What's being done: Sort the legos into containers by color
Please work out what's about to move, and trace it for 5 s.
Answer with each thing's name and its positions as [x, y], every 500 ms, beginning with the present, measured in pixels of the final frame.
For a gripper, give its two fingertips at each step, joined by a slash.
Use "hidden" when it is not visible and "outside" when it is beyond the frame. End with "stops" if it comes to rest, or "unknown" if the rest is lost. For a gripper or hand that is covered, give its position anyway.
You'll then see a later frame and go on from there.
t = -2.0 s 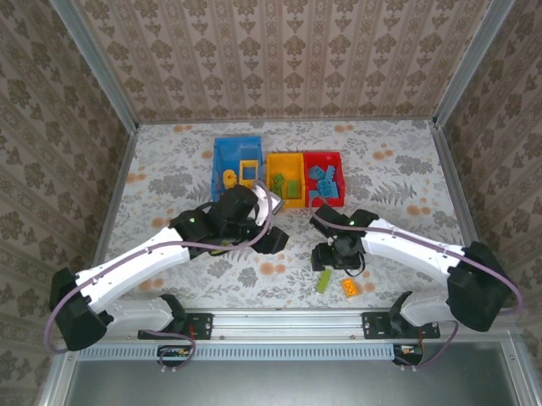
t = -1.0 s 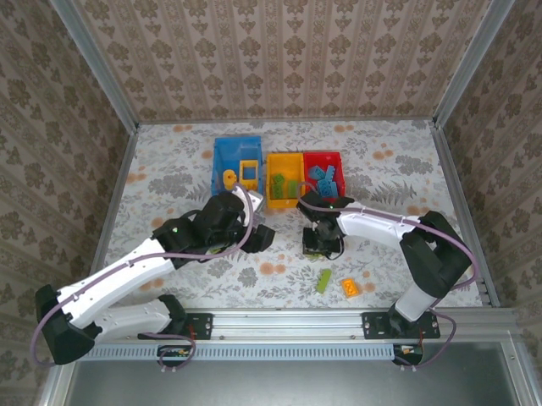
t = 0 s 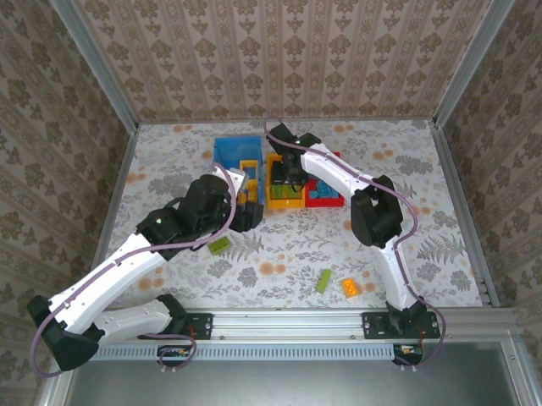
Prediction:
orange lego brick: [350, 288] [350, 288] [350, 288] [350, 288] [351, 287] [352, 286] hidden hidden hidden [236, 189] hidden
robot's left gripper: [238, 199]/[259, 207] [274, 216]/[291, 233] [342, 258]/[343, 285] [350, 266]/[343, 292] [353, 267]/[346, 293] [356, 274]/[353, 289] [354, 274]/[353, 283] [298, 176]/[305, 183] [232, 177]/[240, 177] [229, 186]/[238, 186] [225, 189]/[241, 190]
robot's right gripper: [278, 182]/[293, 182] [293, 168]/[310, 169] [374, 196]/[394, 205] [381, 205]/[402, 216] [378, 205]/[398, 216] [377, 206]/[397, 217] [377, 205]/[396, 216] [330, 187]/[349, 189] [280, 193]/[298, 192] [276, 198]/[294, 196] [289, 219]/[308, 218]

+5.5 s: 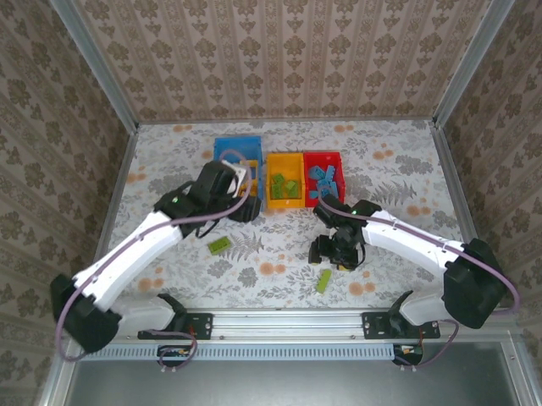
long narrow green lego brick: [324, 281] [315, 270] [307, 254] [299, 224] [291, 194] [286, 176] stops
robot's left gripper: [233, 198]/[255, 204] [235, 223]/[254, 234] [233, 213]/[252, 223] [239, 186]/[260, 193] [237, 183]/[258, 190] [211, 205]/[232, 200] [207, 240]/[219, 222] [218, 252]/[221, 229] [220, 248]/[220, 237] [207, 225]/[210, 217] [260, 164]/[269, 162]
robot's right gripper: [315, 263]/[337, 268] [311, 277]/[325, 282] [291, 233]/[298, 235] [283, 167]/[289, 168] [281, 171]/[294, 171] [277, 166]/[293, 164] [285, 223]/[300, 215] [286, 226]/[301, 215] [287, 227]/[301, 217] [295, 214]/[311, 206] [317, 182]/[334, 182]

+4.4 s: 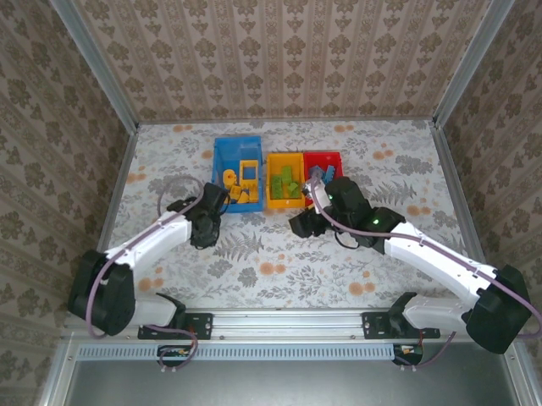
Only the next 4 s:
robot's left gripper: [209, 238]/[211, 229] [243, 172]/[252, 168] [280, 174]/[288, 174] [277, 187]/[288, 187] [267, 171]/[285, 170] [150, 209]/[181, 196] [149, 217]/[179, 210] [159, 202]/[188, 199] [158, 197]/[188, 194]
robot's right gripper: [291, 221]/[306, 211] [316, 184]/[332, 183] [321, 184]/[337, 186] [323, 188]/[340, 190] [326, 187]/[350, 189] [380, 185]/[413, 195] [378, 198]/[407, 206] [373, 196]/[402, 201] [367, 184]/[397, 187]

